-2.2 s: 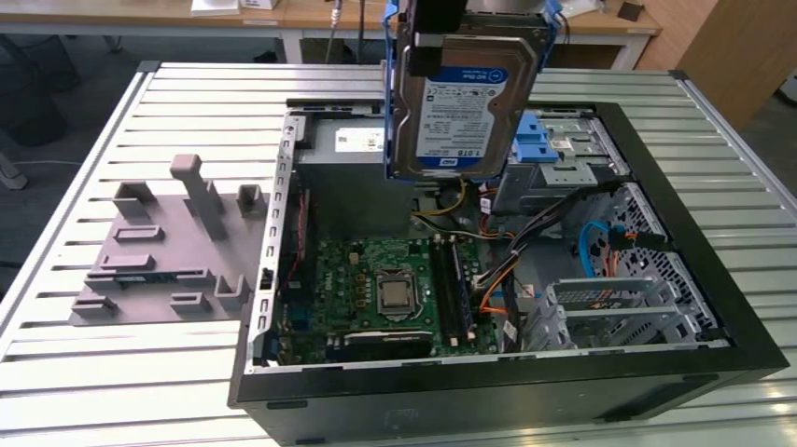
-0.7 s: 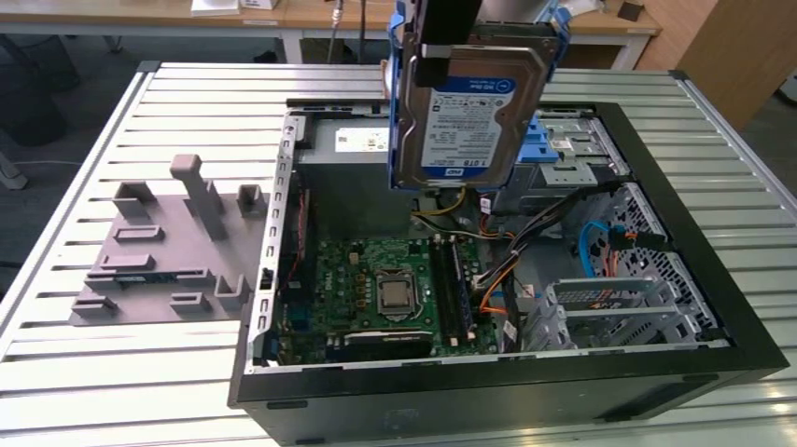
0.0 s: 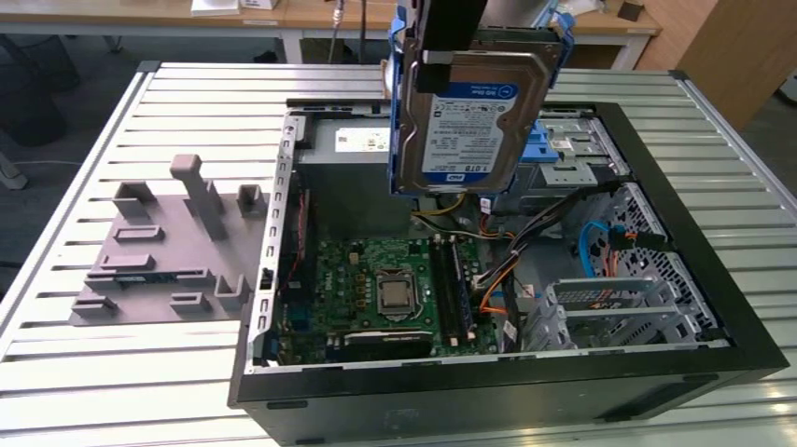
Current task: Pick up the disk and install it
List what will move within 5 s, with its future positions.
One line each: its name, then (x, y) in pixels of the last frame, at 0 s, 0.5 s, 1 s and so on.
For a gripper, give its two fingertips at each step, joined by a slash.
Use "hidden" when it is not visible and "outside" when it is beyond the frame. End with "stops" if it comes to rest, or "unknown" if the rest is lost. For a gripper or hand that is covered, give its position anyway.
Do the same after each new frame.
hard disk in blue caddy: (473, 108) (476, 117) (482, 126) (493, 135) (503, 140) (511, 149) (517, 160) (529, 166) (542, 172) (551, 176) (554, 179)
gripper: (430, 68)/(434, 90) (431, 74)/(435, 97) (436, 85)/(441, 109) (448, 92)/(453, 116) (459, 95)/(465, 121) (463, 104)/(470, 130) (469, 117)/(476, 145) (481, 123)/(488, 152) (494, 129)/(502, 158) (500, 131)/(509, 161) (503, 134)/(512, 164)

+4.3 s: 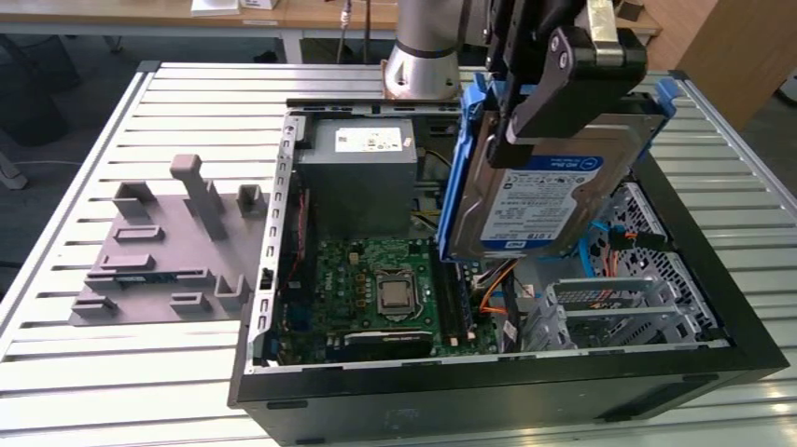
hard disk in blue caddy: (549, 175) (553, 178) (556, 180) (559, 183) (565, 186) (572, 190) (578, 194) (586, 197) (593, 200) (601, 203) (609, 206)
gripper: (499, 130)/(508, 160) (502, 133)/(511, 163) (504, 135)/(514, 165) (506, 137)/(516, 167) (509, 139)/(518, 169) (514, 146)/(525, 177) (527, 148)/(538, 179) (544, 149)/(556, 180) (550, 153)/(563, 184) (556, 160)/(569, 192) (562, 163)/(576, 195)

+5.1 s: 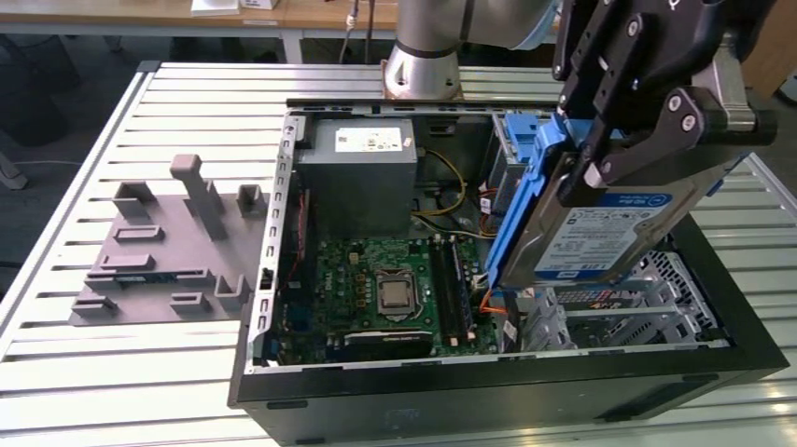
hard disk in blue caddy: (610, 206) (618, 210) (626, 214) (638, 217) (646, 220) (653, 222) (659, 223) (663, 226) (666, 228) stops
gripper: (564, 163)/(578, 196) (576, 165)/(590, 198) (580, 174)/(595, 207) (593, 177)/(609, 209) (604, 180)/(620, 212) (609, 183)/(626, 215) (617, 184)/(634, 216) (620, 187)/(637, 219) (624, 189)/(641, 221) (629, 190)/(646, 222) (631, 190)/(648, 222)

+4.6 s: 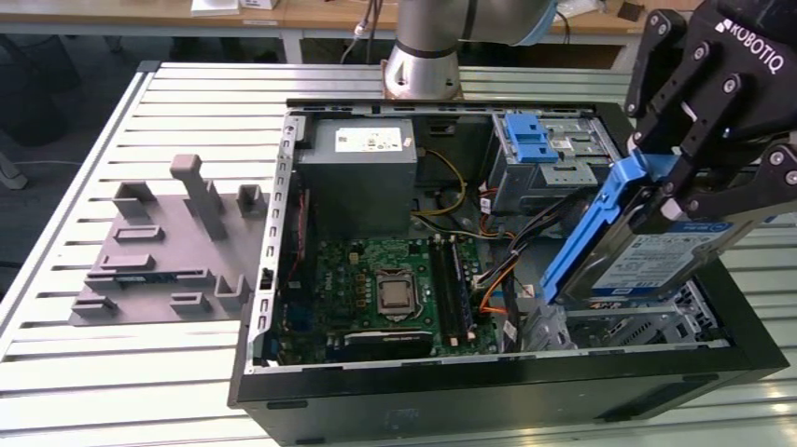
gripper: (629, 190)/(647, 222) (632, 190)/(649, 222) (635, 192)/(653, 223) (639, 193)/(657, 224) (640, 195)/(658, 225) (641, 194)/(659, 225) (643, 195)/(661, 225) (644, 196)/(661, 226) stops

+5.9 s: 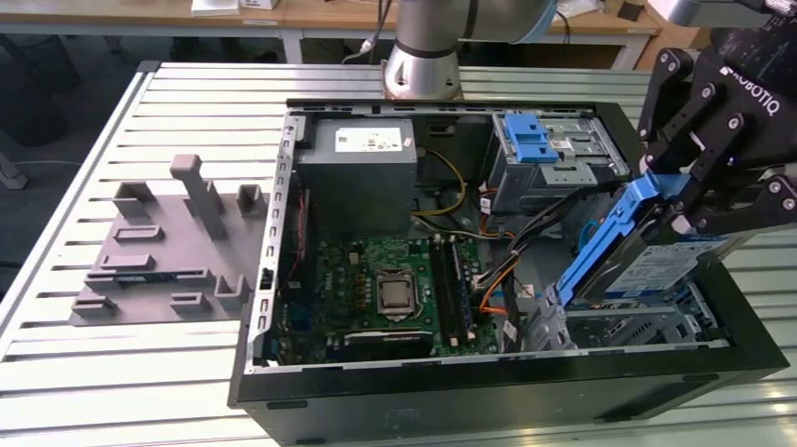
hard disk in blue caddy: (671, 242) (669, 245) (667, 247) (664, 250) (662, 252) (660, 255) (657, 258) (654, 261) (652, 264) (649, 267) (619, 294)
gripper: (641, 205)/(658, 235) (639, 208)/(656, 237) (638, 211)/(654, 241) (636, 215)/(652, 244) (634, 218)/(649, 247) (632, 221)/(647, 251) (629, 225)/(644, 254) (627, 229)/(642, 258) (625, 232)/(640, 261) (623, 236)/(637, 265) (621, 239)/(635, 268)

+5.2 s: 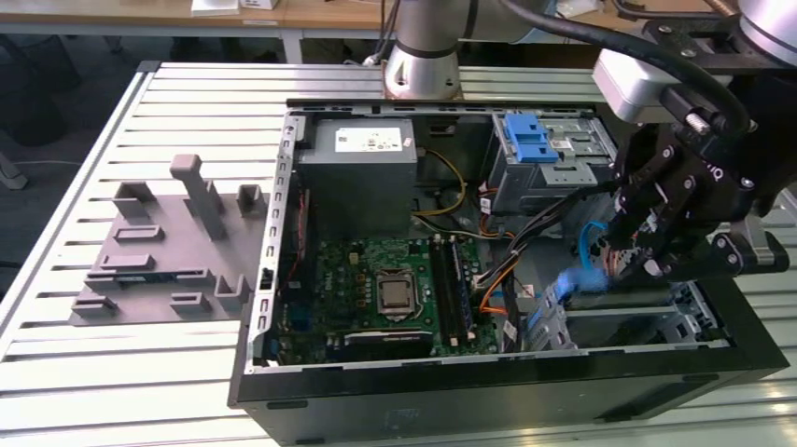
gripper: (619, 240)/(634, 269) (617, 238)/(634, 274) (616, 245)/(630, 273) (620, 259)/(622, 262) (618, 264)/(618, 265) (616, 267)/(616, 267) (615, 268)/(615, 268) (621, 268)/(621, 268) (632, 267)/(632, 268) (642, 266)/(642, 267) (648, 263)/(648, 264)

